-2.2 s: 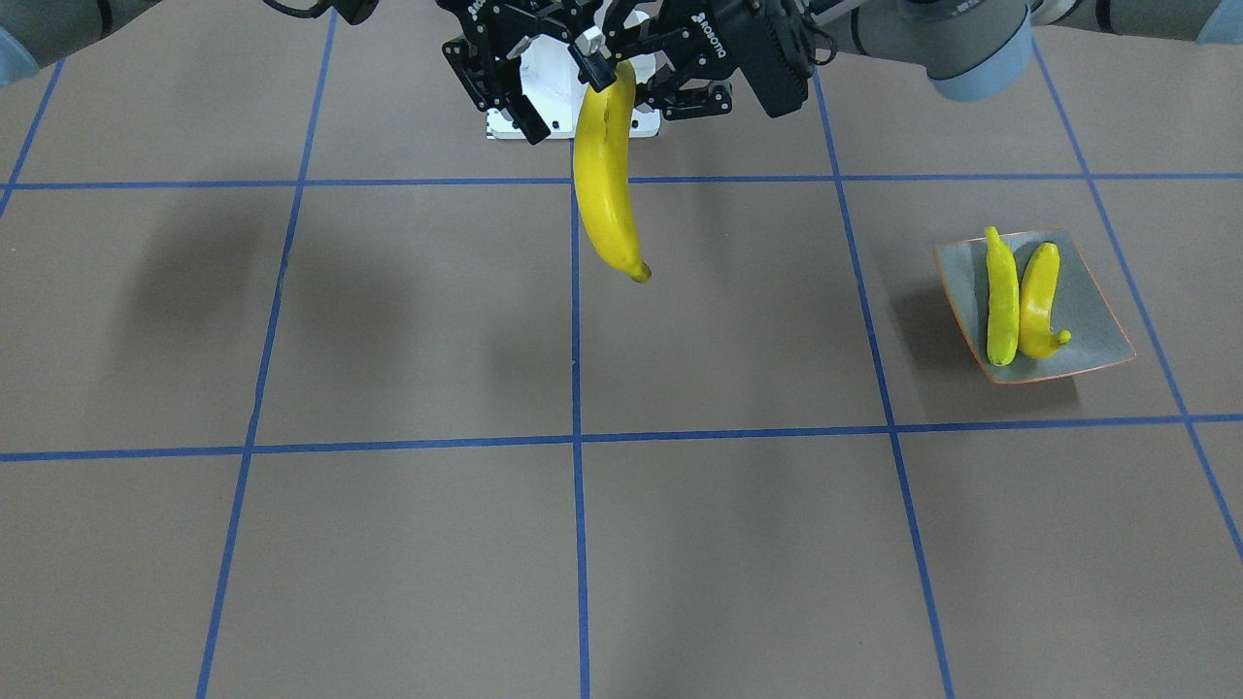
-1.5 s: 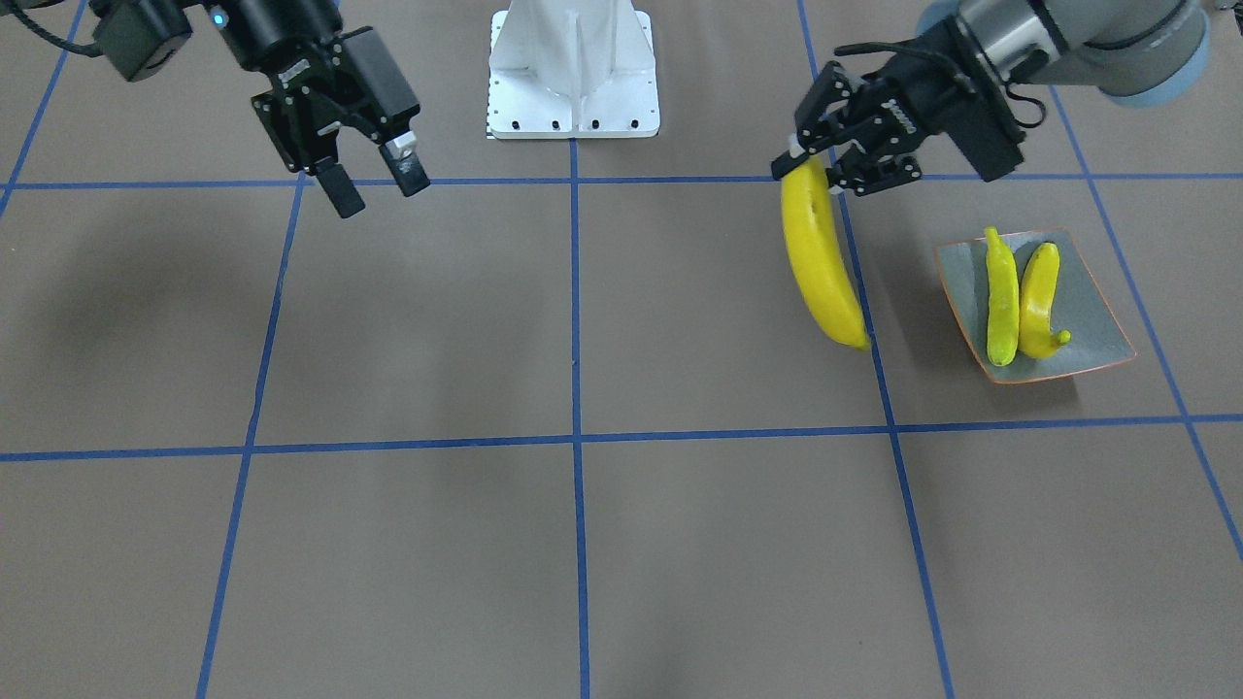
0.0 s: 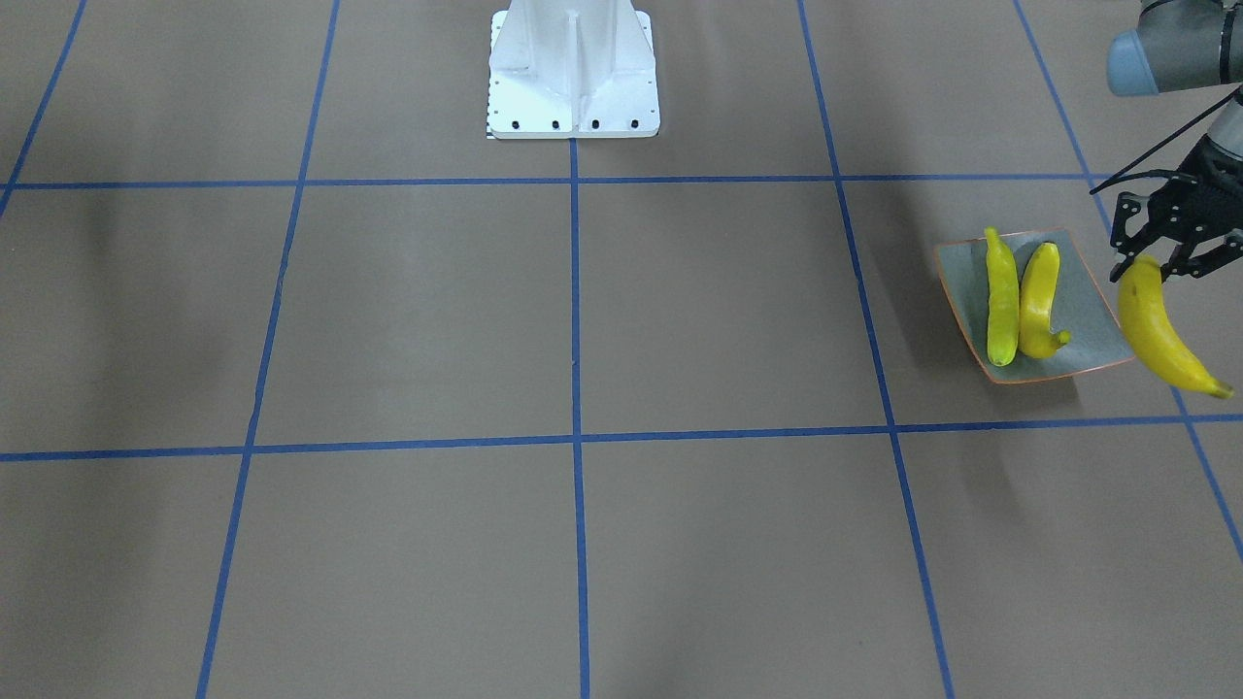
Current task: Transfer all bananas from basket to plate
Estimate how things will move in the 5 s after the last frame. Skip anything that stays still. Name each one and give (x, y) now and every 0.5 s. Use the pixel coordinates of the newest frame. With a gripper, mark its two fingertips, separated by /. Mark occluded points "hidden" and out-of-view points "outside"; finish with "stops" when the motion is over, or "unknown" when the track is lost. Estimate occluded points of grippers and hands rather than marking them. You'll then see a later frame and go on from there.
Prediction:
long yellow banana: (1161, 338) (1145, 339) (1128, 340) (1111, 342) stops
robot's left gripper: (1145, 292)/(1115, 280) (1148, 283)/(1115, 269) (1150, 279)/(1081, 245) (1125, 268)/(1058, 229) (1117, 270)/(1049, 229) stops

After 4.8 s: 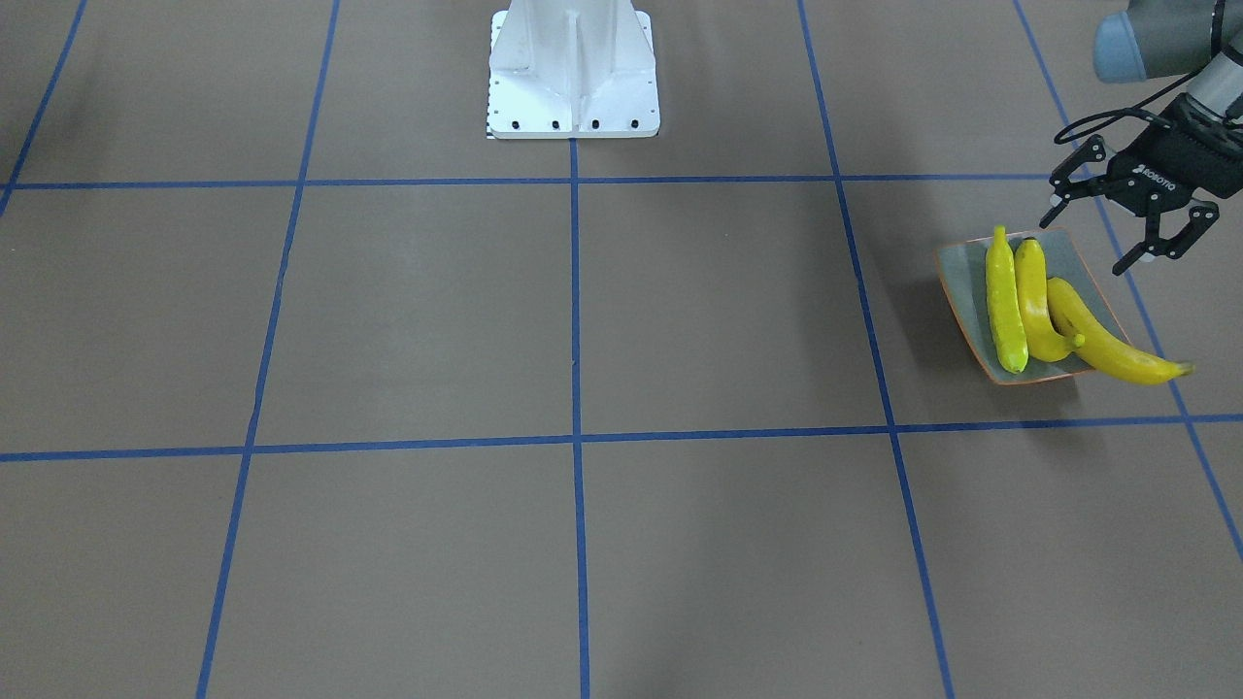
curved yellow banana: hidden hidden hidden hidden hidden hidden (31, 317) (152, 302) (381, 274) (452, 254) (494, 235)
robot's left gripper: (1112, 271)/(1044, 229) (1111, 272)/(1043, 229) (1112, 272)/(1044, 229) (1112, 272)/(1044, 229) (1105, 278)/(1036, 235) (1009, 301)/(943, 252) (733, 243)/(679, 177) (630, 186)/(574, 114) (601, 185)/(542, 113) (597, 183)/(537, 110) (592, 177)/(537, 108)
robot's right gripper: outside outside outside outside outside outside outside (197, 312)/(183, 311) (425, 263)/(403, 269) (532, 220)/(506, 228) (572, 201)/(545, 208)

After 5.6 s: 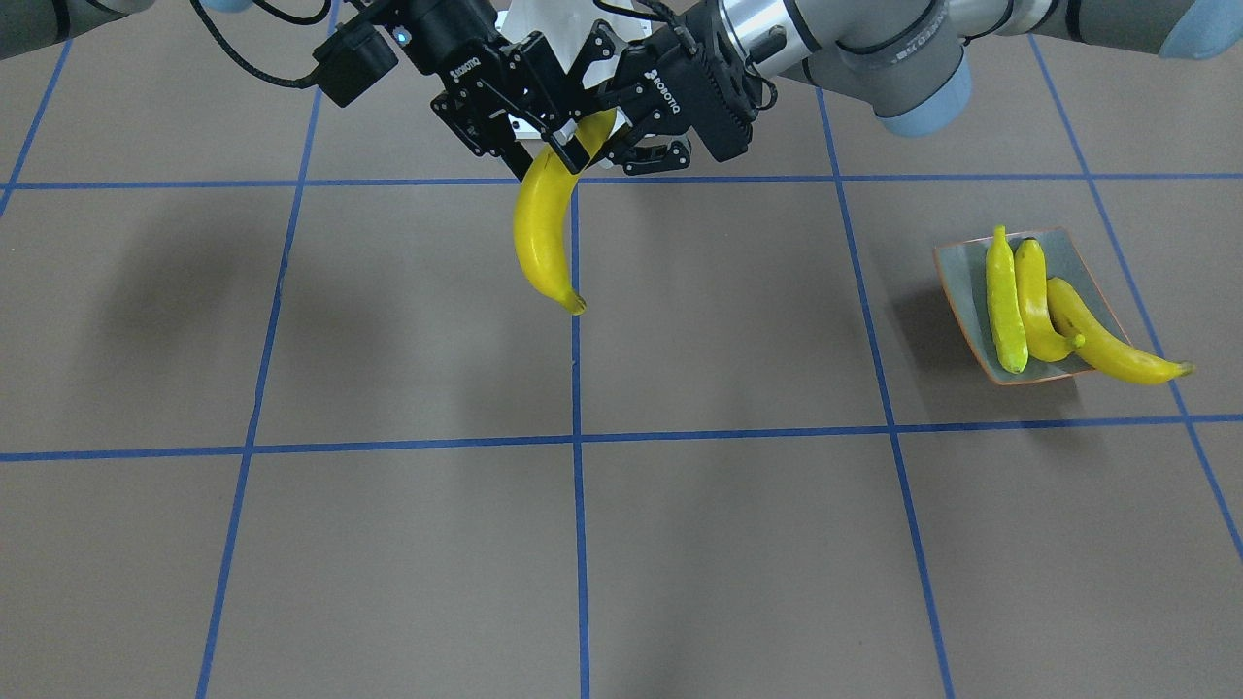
curved yellow banana: (548, 212) (606, 225) (752, 262) (866, 280) (980, 298) (1042, 307) (1049, 306) (1031, 298) (1020, 293) stops
robot's left gripper: (572, 167)/(548, 137) (616, 183)/(593, 155) (802, 232)/(779, 208) (978, 263)/(956, 239) (1040, 287)/(1020, 264) (1083, 308)/(1067, 286) (1090, 304)/(1075, 281) (1107, 315)/(1072, 259) (1189, 352)/(1129, 294) outside outside
robot's right gripper: (579, 176)/(540, 190) (510, 161)/(446, 183) (302, 214)/(241, 219) (136, 264)/(63, 259) outside outside outside outside stops

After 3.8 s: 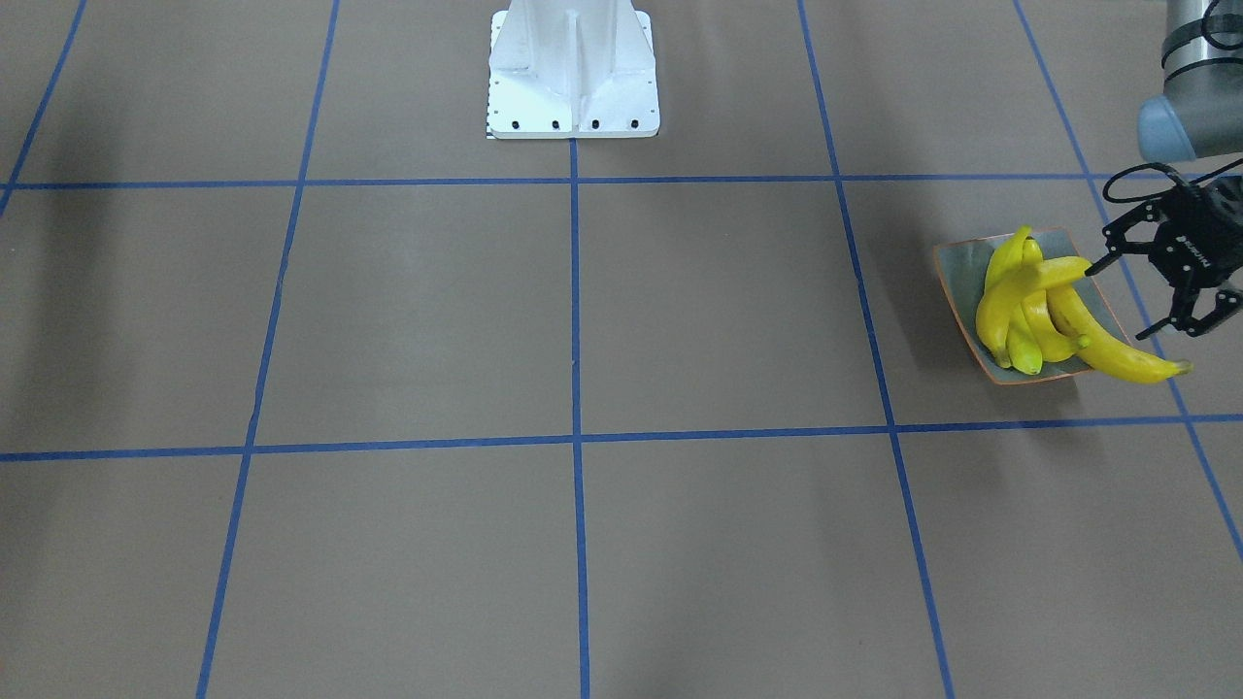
robot's left gripper: (1137, 335)/(1090, 277) outside/(1209, 311) outside outside outside outside outside stops

